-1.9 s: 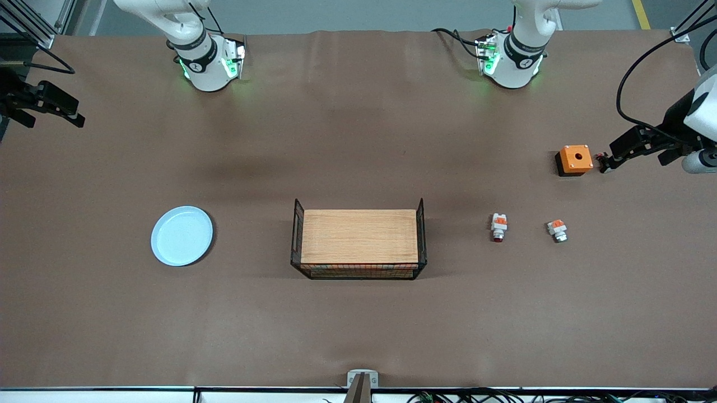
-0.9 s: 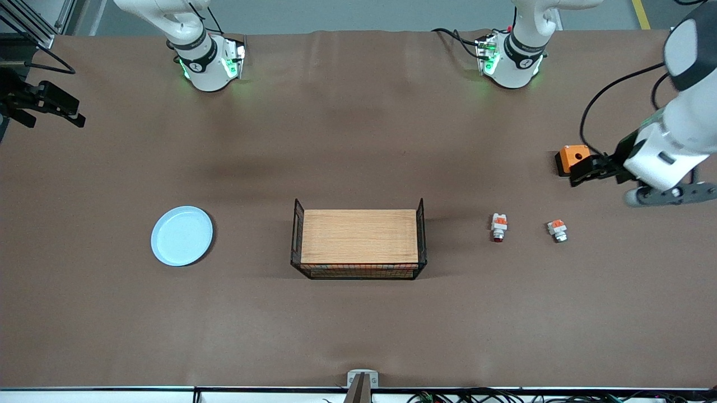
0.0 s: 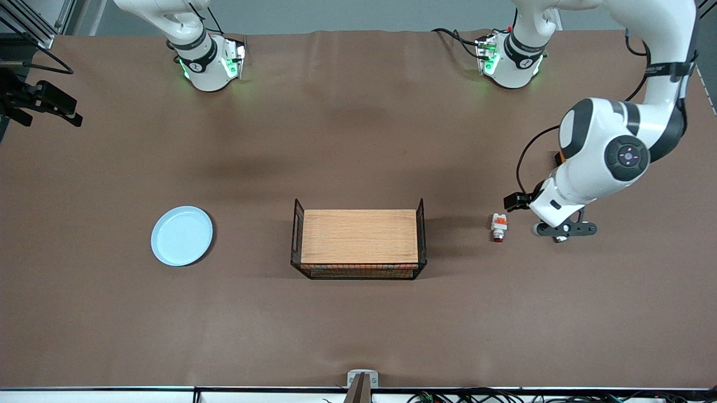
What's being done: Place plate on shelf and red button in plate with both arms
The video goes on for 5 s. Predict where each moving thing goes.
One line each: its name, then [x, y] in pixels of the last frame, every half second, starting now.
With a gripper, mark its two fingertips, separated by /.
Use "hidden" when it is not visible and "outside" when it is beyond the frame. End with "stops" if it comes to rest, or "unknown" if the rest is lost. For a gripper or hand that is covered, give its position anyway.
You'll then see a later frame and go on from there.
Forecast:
red push button with white and orange body: [499, 227] [499, 227] [499, 227] [499, 227] [499, 228] [500, 228] [503, 229] [516, 233] stops
robot's left gripper: [509, 209]/[543, 209] [493, 220]/[524, 221] [489, 223]/[519, 226] [486, 224]/[514, 228] [488, 226]/[508, 229] [491, 227]/[504, 229] [497, 229]/[510, 230] [506, 230]/[520, 231] stops
robot's right gripper: [33, 122]/[79, 123] [46, 149]/[89, 150] [67, 178]/[106, 181] [87, 209]/[121, 212] [104, 221]/[131, 222] [124, 228]/[149, 230] [134, 230]/[158, 232] [140, 234]/[163, 235] [151, 236]/[163, 237] [156, 237]/[157, 237] [146, 237]/[147, 237]

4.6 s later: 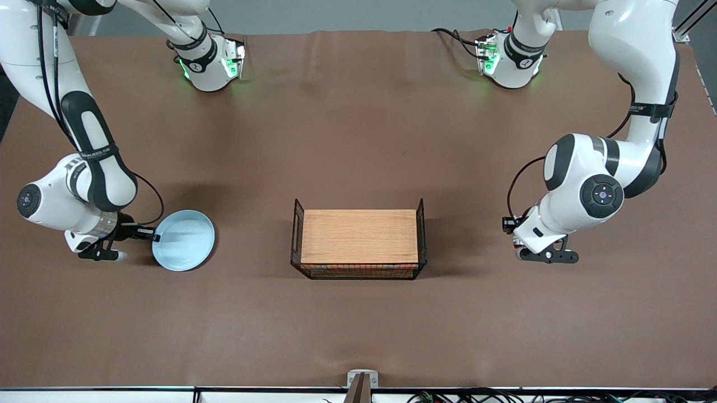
light blue plate: [183, 241] [169, 232] [162, 222] [199, 202] [260, 187] [311, 196] [331, 208] [346, 217] [354, 224] [356, 228] [356, 230]
robot's right gripper: [156, 238]/[156, 238] [141, 238]/[141, 238] [128, 208]/[129, 208] [173, 174]/[174, 175] [244, 148]/[245, 149] [306, 156]/[306, 157] [335, 173]/[335, 174] [352, 180]/[351, 180] [360, 191]/[360, 192] [361, 196]/[361, 197] [361, 198]/[361, 199]

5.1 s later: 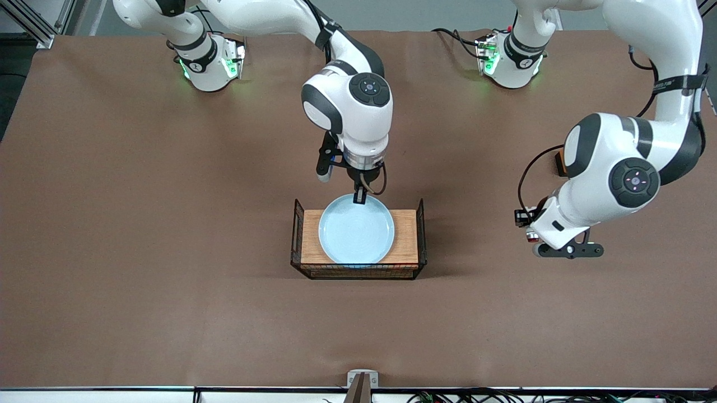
red push button with white and orange body: [532, 229] [535, 222] [520, 214] [501, 207] [467, 200] [434, 198] [403, 208] [372, 217] [357, 227] [357, 234] [358, 235]
robot's left gripper: [521, 224]/[536, 224] [521, 216]/[537, 215] [502, 207]/[519, 205] [493, 206]/[509, 202] [461, 199]/[475, 191] [421, 194]/[433, 183] [388, 200]/[395, 186] [357, 221]/[359, 207] [351, 238]/[352, 223] [352, 244]/[353, 230] [354, 245]/[355, 231]
robot's right gripper: [361, 198]/[360, 201] [359, 194]/[357, 213] [358, 188]/[356, 218] [318, 177]/[326, 212] [220, 175]/[248, 205] [124, 187]/[163, 205] [53, 197]/[95, 204] [47, 192]/[90, 200] [52, 181]/[93, 188] [49, 174]/[92, 180] [30, 150]/[75, 156]

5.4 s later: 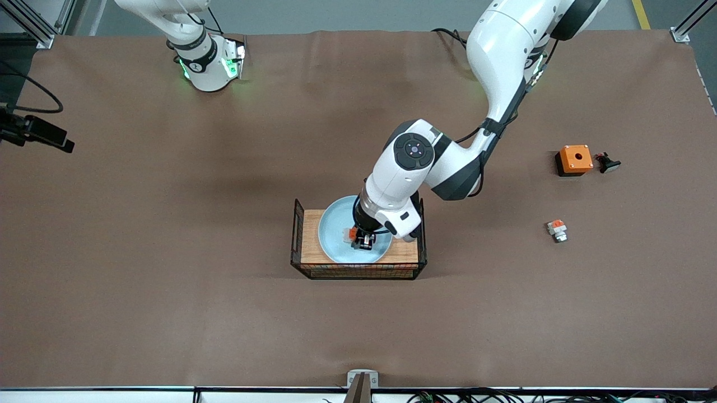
robot's left gripper: [354, 246]/[355, 231] [353, 255]/[355, 223] [382, 251]/[386, 216] [434, 229]/[456, 199] [485, 227]/[513, 201] [538, 191]/[576, 176] [579, 172]/[620, 164] [594, 175]/[635, 168] [620, 174]/[664, 168] stops
robot's right gripper: [26, 141]/[70, 148] [35, 120]/[78, 126] [34, 121]/[78, 125] [26, 122]/[72, 124] stops

